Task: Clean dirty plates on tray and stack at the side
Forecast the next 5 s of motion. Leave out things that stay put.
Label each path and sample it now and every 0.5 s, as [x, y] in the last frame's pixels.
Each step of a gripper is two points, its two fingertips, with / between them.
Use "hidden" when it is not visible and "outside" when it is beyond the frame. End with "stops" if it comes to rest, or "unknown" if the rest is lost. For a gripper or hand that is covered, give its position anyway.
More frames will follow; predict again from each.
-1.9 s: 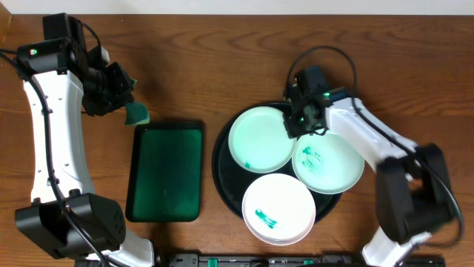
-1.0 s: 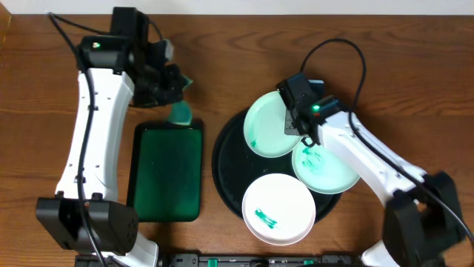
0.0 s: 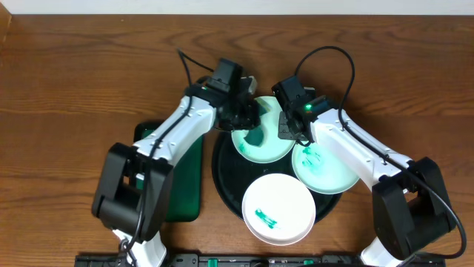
green and yellow sponge: [256, 126] [253, 132] [250, 131] [245, 122] [245, 125] [256, 136] [258, 137] [245, 132] hidden hidden hidden
mint plate with small stain: [264, 130] [264, 130] [262, 127] [260, 121] [260, 124] [259, 131] [259, 131] [259, 130] [243, 122] [239, 122] [246, 125]
mint plate with large stain: [327, 161] [327, 160] [327, 160] [327, 160] [325, 154] [324, 145] [324, 145] [324, 145] [307, 133] stops
white plate with green stain: [278, 209] [279, 209] [279, 209] [280, 209] [286, 207] [295, 204] [295, 204] [295, 204] [281, 192] stops
round black tray: [278, 165] [278, 165] [278, 165] [278, 165] [280, 164] [281, 162] [281, 162] [281, 162] [267, 153] stops
robot's left gripper: [256, 121]/[258, 121] [254, 135]/[255, 135] [246, 128]/[248, 128] [238, 110]/[240, 111] [235, 121]/[237, 122] [259, 134]/[260, 135] [261, 134]/[262, 135] [241, 128]/[243, 129] [211, 114]/[213, 115] [223, 118]/[225, 119] [233, 123]/[235, 123]
robot's right gripper: [296, 129]/[296, 129] [295, 130]/[295, 130] [294, 131]/[294, 131] [291, 132]/[291, 132] [291, 133]/[291, 133] [291, 133]/[291, 133] [291, 133]/[291, 133] [292, 133]/[292, 133] [292, 133]/[292, 133] [286, 129]/[295, 130] [291, 127]/[300, 128]

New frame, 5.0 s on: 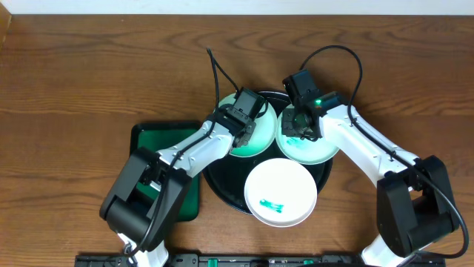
green and yellow sponge: hidden hidden hidden [174, 137] [174, 137] [174, 137] [170, 141] [158, 143] [150, 145] stops
mint plate with small stain: [246, 125] [250, 127] [247, 127] [247, 127] [243, 129] [246, 123] [257, 127] [262, 118] [265, 112] [266, 111] [268, 109]
mint plate with large stain: [309, 133] [314, 136] [314, 136] [315, 138] stops
robot's left gripper: [233, 123]/[235, 123] [237, 122]/[239, 122] [198, 106]/[200, 106] [164, 121]/[166, 121] [164, 121]/[166, 121] [164, 122]/[166, 121] [160, 126]/[162, 125] [153, 134]/[155, 133] [142, 136]/[144, 135] stops
robot's right gripper: [291, 127]/[300, 128] [290, 127]/[302, 128] [273, 113]/[297, 113] [261, 117]/[279, 115] [270, 122]/[270, 122] [272, 115]/[272, 115] [286, 114]/[286, 114] [287, 95]/[287, 95] [289, 94]/[289, 94] [277, 93]/[277, 93] [273, 93]/[273, 93]

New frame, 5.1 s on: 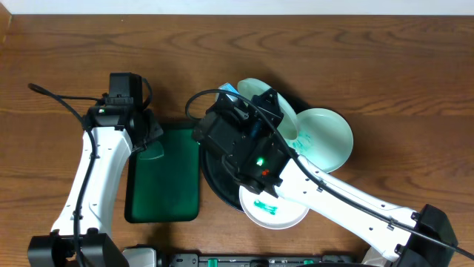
mint plate with small stain: [268, 109] [315, 104] [362, 99] [403, 101] [415, 119] stops
mint plate with large stain: [318, 141] [318, 141] [318, 141] [318, 141] [318, 141] [318, 141] [318, 141] [318, 141] [318, 138] [318, 131] [318, 125]
robot's right gripper: [273, 92]/[273, 92] [284, 105]/[284, 105] [365, 91]/[365, 91] [440, 124]/[440, 124] [437, 142]/[438, 143] [433, 107]/[452, 136] [408, 97]/[438, 124] [349, 140]/[378, 156] [336, 140]/[356, 151] [343, 145]/[351, 150] [344, 140]/[344, 140]

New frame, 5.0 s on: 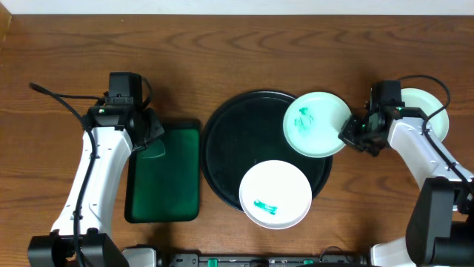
green and yellow sponge: [152, 144] [164, 139] [181, 130] [239, 123] [260, 119] [248, 127] [237, 135] [271, 131] [260, 125] [237, 130] [235, 136]
mint plate with large stain: [318, 125] [289, 126] [264, 127] [258, 128] [257, 128] [256, 129] [255, 131] [254, 131] [254, 132] stops
white plate with green stain: [276, 194] [279, 194] [283, 194] [285, 194] [285, 195] [283, 196] stops
round black tray: [267, 153] [266, 154] [264, 155] [263, 156] [263, 157] [261, 158] [260, 159] stops
robot's left gripper: [144, 134]/[147, 133] [152, 134]/[154, 133] [178, 125]/[180, 124] [242, 121]/[244, 121] [261, 117]/[263, 116] [240, 133]/[242, 132] [231, 134]/[233, 134] [271, 127]/[273, 126] [256, 124]/[258, 123] [228, 129]/[230, 129] [226, 137]/[228, 136]
robot's right gripper: [344, 140]/[344, 140] [308, 129]/[308, 129] [292, 127]/[292, 127] [287, 129]/[287, 129] [286, 130]/[286, 130] [286, 132]/[286, 132] [283, 134]/[283, 134] [283, 134]/[283, 134] [283, 136]/[283, 136] [283, 136]/[283, 136] [280, 138]/[280, 138]

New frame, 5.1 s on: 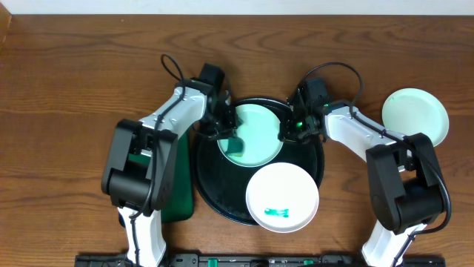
green and yellow sponge: [234, 138] [255, 139] [248, 129] [237, 126] [230, 129] [228, 129] [232, 127] [236, 124] [232, 123] [216, 125] [184, 137]
white plate with green stain: [282, 197] [281, 198] [281, 198] [280, 198] [279, 197] [277, 197] [272, 197] [268, 197] [265, 200] [264, 204] [264, 205]
robot's left gripper: [233, 137]/[235, 136] [260, 139]/[262, 139] [245, 122]/[247, 121] [220, 133]/[222, 132] [220, 133]/[222, 133] [226, 116]/[228, 117] [230, 104]/[232, 104] [226, 98]/[228, 99] [229, 92]/[231, 93] [204, 107]/[206, 107] [155, 136]/[157, 136]
robot's right gripper: [280, 138]/[280, 138] [280, 139]/[280, 139] [280, 139]/[280, 139] [278, 141]/[278, 141] [278, 142]/[278, 142] [279, 144]/[279, 144] [279, 143]/[279, 143] [280, 144]/[280, 144] [280, 144]/[280, 144] [284, 145]/[284, 145] [287, 127]/[287, 127]

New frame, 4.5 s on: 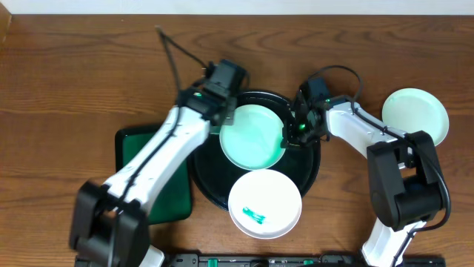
green and yellow sponge: [218, 125] [186, 136] [154, 146] [119, 150] [94, 159] [93, 161] [83, 164] stops
mint plate with large stain: [253, 137] [254, 129] [254, 121] [242, 118] [211, 127] [185, 129] [165, 142] [154, 136] [145, 135] [148, 131] [156, 131]
robot's left gripper: [208, 106]/[211, 106] [155, 136]/[157, 135] [147, 132]/[150, 131] [105, 142]/[107, 140] [84, 152]/[85, 149] [84, 153]/[85, 150] [66, 160]/[67, 158] stops
robot's right gripper: [283, 146]/[283, 146] [287, 128]/[287, 128] [287, 109]/[287, 109] [269, 105]/[269, 105] [244, 105]/[244, 105] [216, 106]/[216, 106] [192, 120]/[192, 120] [180, 117]/[180, 117] [160, 118]/[160, 118] [164, 114]/[164, 114] [169, 118]/[169, 118]

